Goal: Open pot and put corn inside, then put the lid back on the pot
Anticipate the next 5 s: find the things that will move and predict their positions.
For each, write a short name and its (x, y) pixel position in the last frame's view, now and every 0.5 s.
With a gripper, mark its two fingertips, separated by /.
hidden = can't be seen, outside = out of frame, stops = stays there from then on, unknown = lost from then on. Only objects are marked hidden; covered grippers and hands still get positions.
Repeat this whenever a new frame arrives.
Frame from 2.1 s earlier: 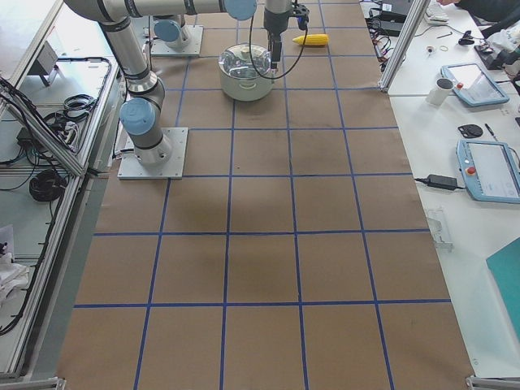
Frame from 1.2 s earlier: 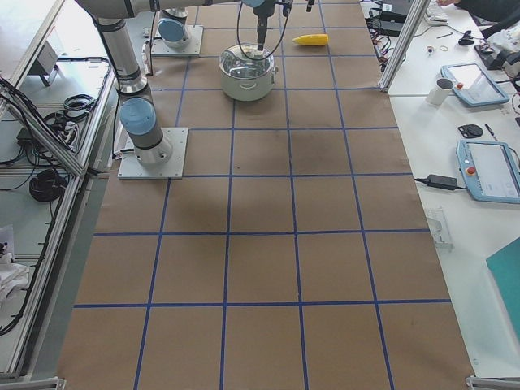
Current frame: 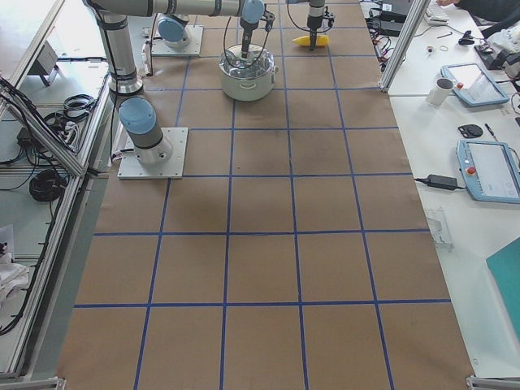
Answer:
glass pot lid: (245, 60) (247, 58) (249, 55) (251, 52) (257, 59) (264, 73) (267, 79) stops
yellow corn cob: (311, 40) (309, 35) (307, 28) (305, 15) (292, 15) (270, 25) (254, 32) (245, 39) (244, 44) (244, 52) (246, 66)
robot's left gripper: (310, 43)/(311, 51) (309, 44)/(310, 48) (305, 37)/(305, 38) (304, 29)/(304, 30) (290, 14)/(291, 14) (265, 35)/(265, 36) (254, 43)/(254, 44) (244, 51)/(244, 52) (241, 57)/(241, 58) (240, 57)/(241, 61) (242, 54)/(243, 63)
robot's right gripper: (247, 47)/(244, 58) (247, 50)/(245, 56) (246, 42)/(245, 49) (248, 39)/(246, 46) (260, 50)/(259, 57) (266, 65)/(266, 73) stops

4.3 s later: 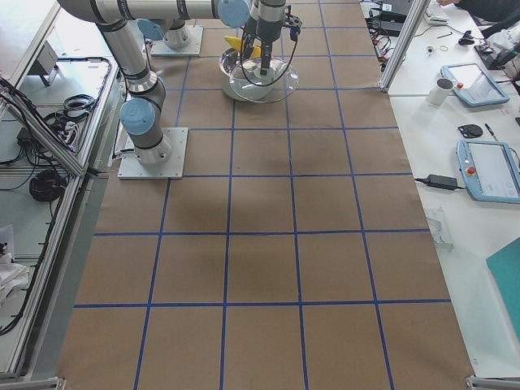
glass pot lid: (264, 79) (264, 78) (263, 78) (263, 77) (260, 68) (254, 54) (249, 55) (245, 56) stops
yellow corn cob: (244, 46) (245, 60) (246, 70) stops
robot's left gripper: (241, 58)/(241, 59) (241, 55)/(243, 63) (242, 53)/(244, 63) (250, 36)/(252, 48) outside/(281, 0) outside stops
robot's right gripper: (264, 66)/(263, 74) (264, 65)/(263, 73) (264, 64)/(263, 73) (263, 64)/(262, 72) (262, 54)/(260, 62) (253, 43)/(252, 50) (249, 44)/(247, 50) (245, 47)/(244, 53) stops

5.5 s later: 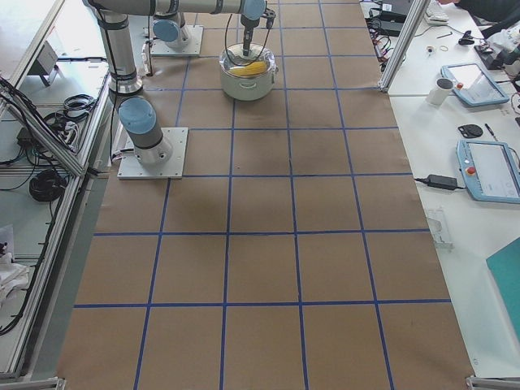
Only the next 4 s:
robot's right gripper: (247, 49)/(246, 55) (249, 45)/(247, 56) (252, 39)/(249, 52) (271, 33)/(268, 48) (276, 40)/(275, 56) (270, 42)/(268, 57) stops

